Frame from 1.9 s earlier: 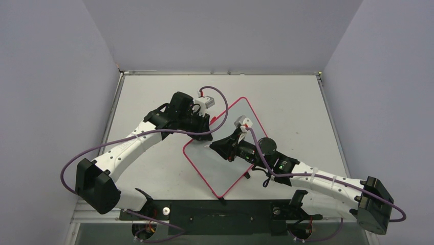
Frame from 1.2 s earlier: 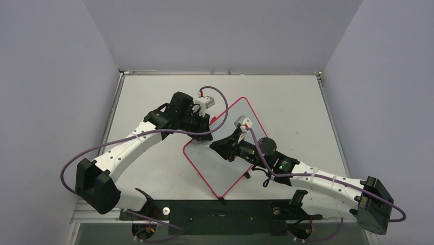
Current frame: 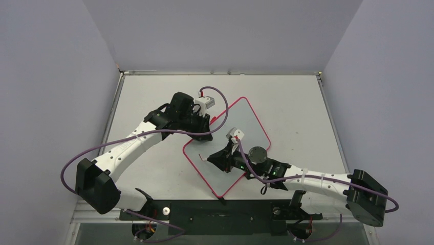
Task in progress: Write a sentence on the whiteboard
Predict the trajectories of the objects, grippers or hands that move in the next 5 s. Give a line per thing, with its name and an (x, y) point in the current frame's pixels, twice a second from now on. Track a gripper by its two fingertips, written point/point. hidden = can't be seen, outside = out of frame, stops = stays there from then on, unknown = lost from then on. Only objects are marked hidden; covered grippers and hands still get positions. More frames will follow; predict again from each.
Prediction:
red marker with white barrel: (212, 159) (216, 166) (212, 160) (211, 159) (215, 154) (216, 150) (210, 147) (212, 149) (217, 155) (221, 157) (222, 152)
robot's right gripper: (208, 157)/(210, 156) (212, 164)/(214, 162) (208, 158)/(209, 157) (207, 158)/(209, 157) (211, 152)/(213, 150) (212, 147)/(214, 145) (206, 146)/(208, 144) (208, 147)/(209, 146) (215, 153)/(216, 151) (218, 156)/(220, 155) (219, 148)/(221, 147)

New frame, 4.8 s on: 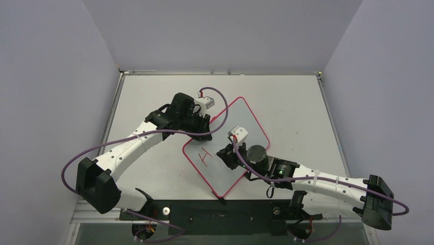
red marker with white barrel: (221, 154) (224, 148) (223, 143) (220, 144) (219, 145) (221, 148) (222, 151) (221, 145) (218, 144) (220, 143) (227, 138)
robot's right gripper: (218, 152)/(220, 151) (223, 142)/(225, 141) (220, 142)/(222, 140) (216, 143)/(218, 141) (214, 144)/(216, 142) (216, 149)/(217, 147) (220, 150)/(221, 148) (218, 142)/(219, 140) (215, 141)/(217, 140) (214, 145)/(216, 144) (223, 136)/(225, 135)

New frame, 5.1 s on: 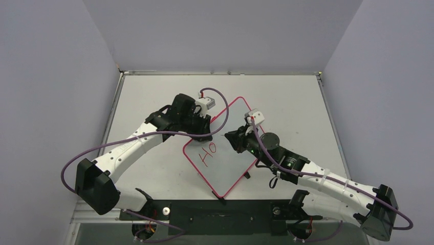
red marker with white barrel: (229, 135) (227, 137) (222, 138) (221, 137) (221, 137) (227, 145) (230, 147) (223, 140) (221, 137) (221, 134) (223, 133)
robot's right gripper: (226, 134)/(228, 133) (224, 136)/(225, 135) (220, 136)/(221, 135) (219, 135)/(220, 134) (218, 135)/(220, 134) (224, 145)/(225, 143) (226, 147)/(228, 146) (219, 139)/(221, 137) (217, 136)/(219, 135) (219, 133)/(221, 132) (221, 131)/(223, 130)

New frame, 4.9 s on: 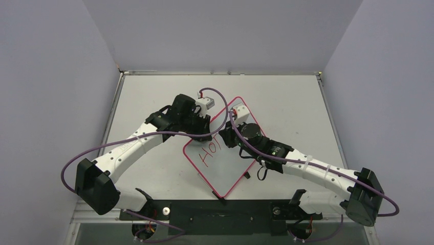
red marker with white barrel: (222, 133) (226, 136) (224, 140) (227, 139) (231, 137) (231, 139) (231, 138) (233, 135) (233, 132) (230, 131) (229, 138)
robot's right gripper: (220, 131)/(222, 130) (224, 135)/(226, 134) (221, 139)/(223, 138) (223, 138)/(225, 137) (227, 136)/(229, 134) (229, 138)/(231, 137) (228, 137)/(230, 136) (231, 134)/(233, 133) (230, 130)/(232, 129) (227, 131)/(229, 130) (226, 138)/(228, 137)

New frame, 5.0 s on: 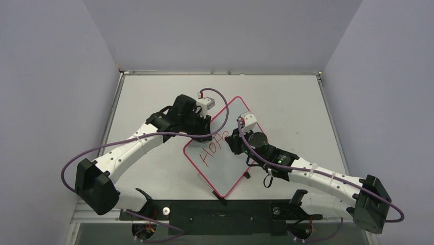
red marker with white barrel: (229, 139) (233, 138) (239, 139) (241, 133) (240, 132) (246, 129) (248, 127) (246, 124) (244, 119) (243, 121) (236, 130)
robot's right gripper: (226, 138)/(228, 137) (231, 137)/(233, 136) (236, 138)/(239, 137) (240, 129)/(242, 128) (238, 130)/(240, 130) (243, 127)/(246, 127) (247, 125)/(249, 125) (244, 122)/(246, 122) (243, 117)/(245, 116) (240, 119)/(242, 119) (235, 124)/(237, 123)

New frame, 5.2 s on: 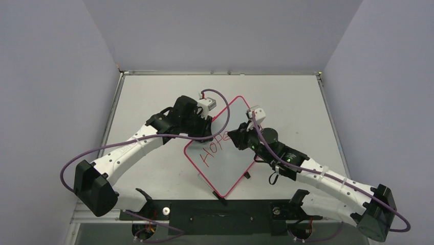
red marker with white barrel: (232, 134) (226, 170) (217, 179) (214, 176) (214, 177) (217, 180) (221, 184) (223, 181) (221, 175) stops
robot's right gripper: (229, 133)/(231, 132) (221, 170)/(223, 168) (213, 178)/(215, 176) (211, 174)/(212, 172) (211, 174)/(212, 172) (214, 179)/(215, 177) (219, 184)/(221, 182) (219, 178)/(220, 176) (219, 173)/(220, 171) (218, 174)/(219, 172) (218, 178)/(220, 177)

